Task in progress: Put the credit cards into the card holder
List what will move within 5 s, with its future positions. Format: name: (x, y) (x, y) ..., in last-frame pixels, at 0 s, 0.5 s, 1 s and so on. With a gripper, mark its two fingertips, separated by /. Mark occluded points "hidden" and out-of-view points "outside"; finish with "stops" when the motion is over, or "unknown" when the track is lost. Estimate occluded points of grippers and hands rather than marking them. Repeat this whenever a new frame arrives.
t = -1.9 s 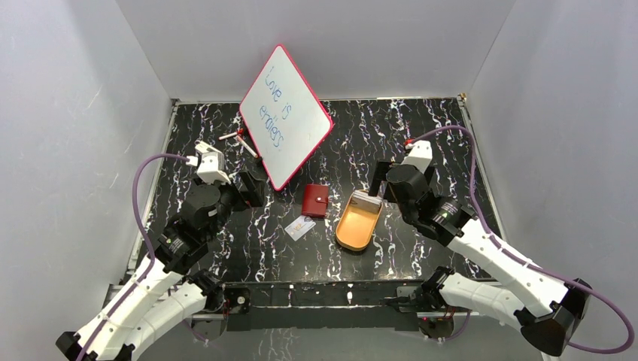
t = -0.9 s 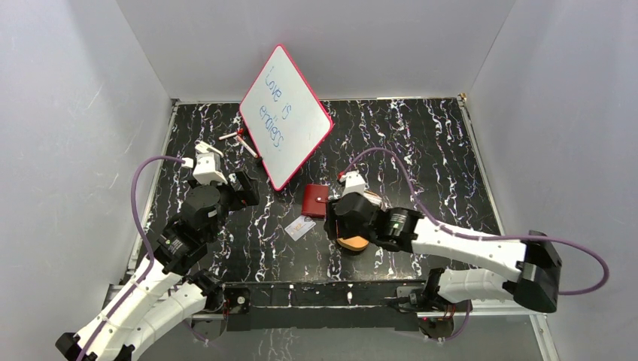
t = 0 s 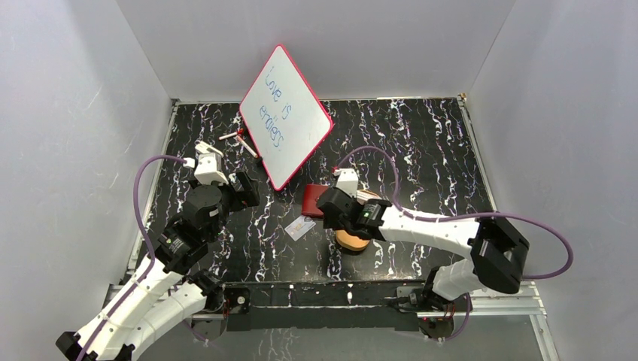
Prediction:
red card holder: (316, 200) (315, 201) (315, 201) (314, 201) (314, 201) (313, 201) (310, 201) (311, 203) (313, 218) (303, 237) (301, 245)
silver credit card: (300, 227) (300, 227) (300, 227) (300, 227) (300, 227) (300, 227) (299, 228) (299, 231) (298, 232) (290, 247) (285, 253)
robot's right gripper: (326, 217)/(339, 217) (318, 203)/(330, 204) (315, 204)/(328, 206) (315, 206)/(326, 207) (317, 205)/(328, 207) (317, 207)/(326, 208) (319, 208)/(322, 209) (321, 207)/(321, 207) (319, 218)/(319, 218) (308, 239)/(308, 239) (312, 249)/(312, 249)

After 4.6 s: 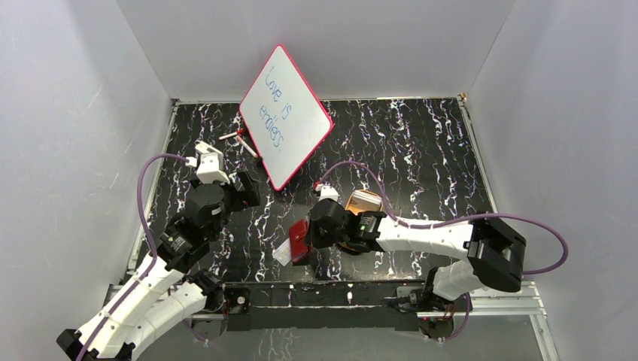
red card holder: (300, 241) (301, 246) (302, 249) (303, 250) (303, 251) (302, 252) (302, 253) (302, 253) (302, 254) (304, 255) (308, 252)
robot's left gripper: (228, 184)/(258, 180) (228, 185)/(258, 181) (225, 186)/(255, 181) (223, 187)/(254, 181) (224, 187)/(254, 182) (224, 187)/(254, 182) (223, 187)/(254, 182) (224, 187)/(254, 182) (238, 195)/(265, 187) (258, 221)/(283, 213) (270, 231)/(294, 227)
robot's right gripper: (305, 240)/(305, 240) (312, 252)/(315, 251) (301, 241)/(310, 238) (302, 244)/(310, 241) (301, 247)/(312, 243) (299, 249)/(311, 244) (302, 251)/(311, 247) (306, 250)/(308, 249) (312, 248)/(312, 248) (319, 248)/(319, 248) (315, 235)/(315, 235)

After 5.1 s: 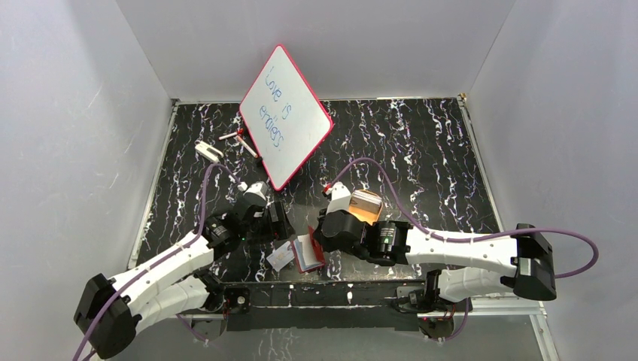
red card holder: (309, 251) (310, 251) (311, 251) (311, 251) (311, 251) (312, 250) (315, 251) (311, 249) (305, 224) (301, 213) (305, 213)
robot's left gripper: (271, 236)/(294, 231) (272, 247)/(293, 242) (286, 252)/(299, 247) (291, 251)/(304, 247) (298, 243)/(311, 239) (302, 240)/(315, 236) (303, 240)/(316, 236) (293, 234)/(307, 230) (272, 216)/(286, 211) (277, 201)/(287, 210) (293, 208)/(287, 230)
robot's right gripper: (314, 234)/(314, 234) (323, 236)/(323, 236) (327, 237)/(327, 237) (329, 240)/(336, 238) (313, 246)/(331, 237) (308, 255)/(326, 245) (314, 252)/(326, 247) (321, 246)/(321, 246) (315, 224)/(315, 224) (319, 217)/(319, 217) (328, 220)/(328, 220)

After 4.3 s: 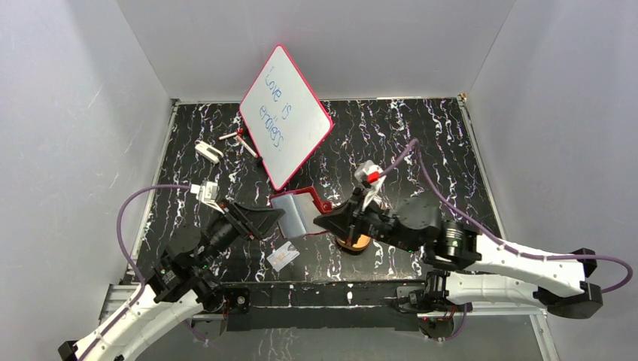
red card holder: (300, 212) (304, 213) (307, 213) (311, 213) (307, 214) (299, 219) (293, 239) stops
robot's left gripper: (271, 207)/(284, 209) (292, 205)/(291, 224) (287, 215)/(281, 231) (285, 220)/(280, 231) (288, 225)/(288, 227) (277, 212)/(277, 212) (274, 239)/(275, 238) stops
robot's right gripper: (314, 217)/(314, 217) (325, 221)/(325, 221) (327, 218)/(327, 218) (335, 215)/(335, 215) (330, 216)/(330, 216) (310, 216)/(310, 216) (311, 237)/(311, 237) (311, 239)/(321, 236) (295, 239)/(304, 234) (282, 245)/(297, 238) (292, 237)/(299, 234)

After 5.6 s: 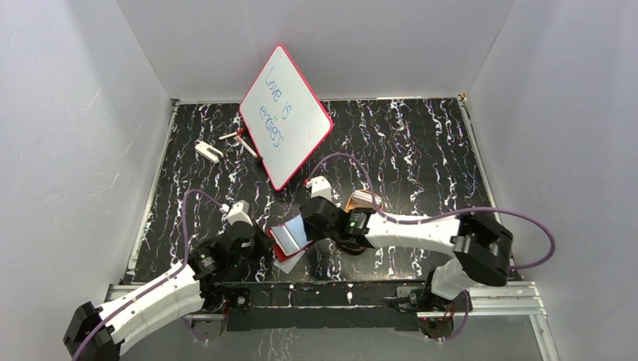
robot's left gripper: (273, 241)/(274, 240) (267, 240)/(268, 239) (256, 233)/(271, 226) (265, 244)/(278, 238) (265, 239)/(275, 235) (265, 231)/(275, 228) (264, 220)/(277, 216) (273, 240)/(277, 238) stops
robot's right gripper: (305, 228)/(317, 224) (288, 237)/(296, 233) (288, 236)/(297, 231) (299, 223)/(311, 219) (306, 231)/(312, 229) (308, 242)/(314, 240) (305, 238)/(315, 235) (299, 226)/(307, 226) (299, 234)/(307, 234) stops

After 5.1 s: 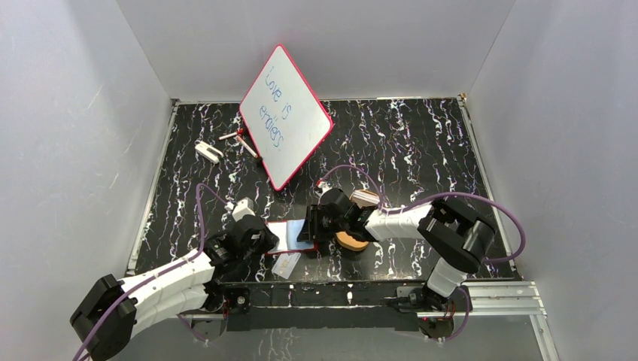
robot's right gripper: (298, 238)/(305, 238) (291, 239)/(299, 239) (288, 235)/(295, 235) (295, 234)/(304, 234) (296, 233)/(307, 233) (297, 234)/(309, 234) (296, 236)/(307, 236) (289, 236)/(299, 236) (284, 237)/(293, 238) (292, 225)/(303, 226) (297, 229)/(309, 230)

